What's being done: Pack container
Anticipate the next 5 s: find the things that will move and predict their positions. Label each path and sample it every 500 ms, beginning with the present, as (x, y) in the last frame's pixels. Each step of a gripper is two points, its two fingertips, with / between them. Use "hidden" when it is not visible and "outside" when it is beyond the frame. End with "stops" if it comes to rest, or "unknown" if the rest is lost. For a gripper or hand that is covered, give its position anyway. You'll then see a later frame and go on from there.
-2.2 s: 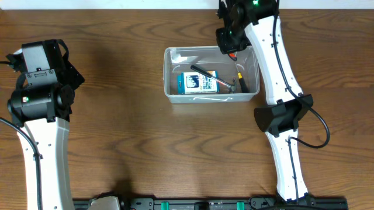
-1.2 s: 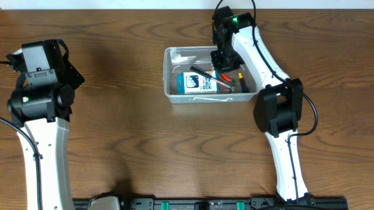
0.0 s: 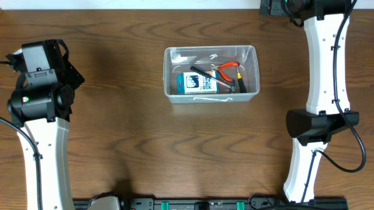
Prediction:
robot's right gripper: (263, 4)/(297, 6) (263, 4)/(297, 6) outside/(303, 1) outside outside outside (323, 104)/(363, 115) (292, 111)/(324, 117) (287, 111)/(318, 118) (285, 112)/(315, 118) (278, 114)/(306, 119)

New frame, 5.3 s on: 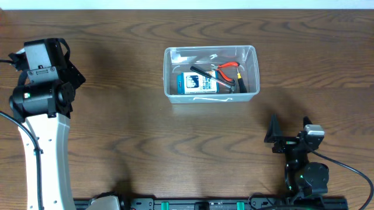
robot's left gripper: (33, 95)/(64, 74) (33, 95)/(64, 74) (33, 95)/(64, 74) (33, 95)/(64, 74) (33, 95)/(64, 74) (29, 96)/(60, 74) outside/(29, 116) (2, 175)/(38, 152) (65, 130)/(89, 110) (83, 136)/(100, 118) (86, 139)/(103, 120)

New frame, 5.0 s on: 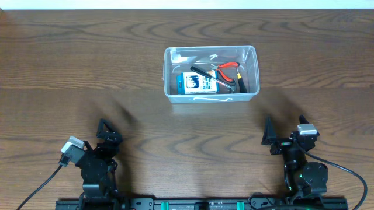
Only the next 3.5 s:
robot's left gripper: (86, 139)/(103, 120) (83, 138)/(106, 121) (80, 129)/(112, 121) (97, 118)/(129, 118) (99, 117)/(131, 117) stops

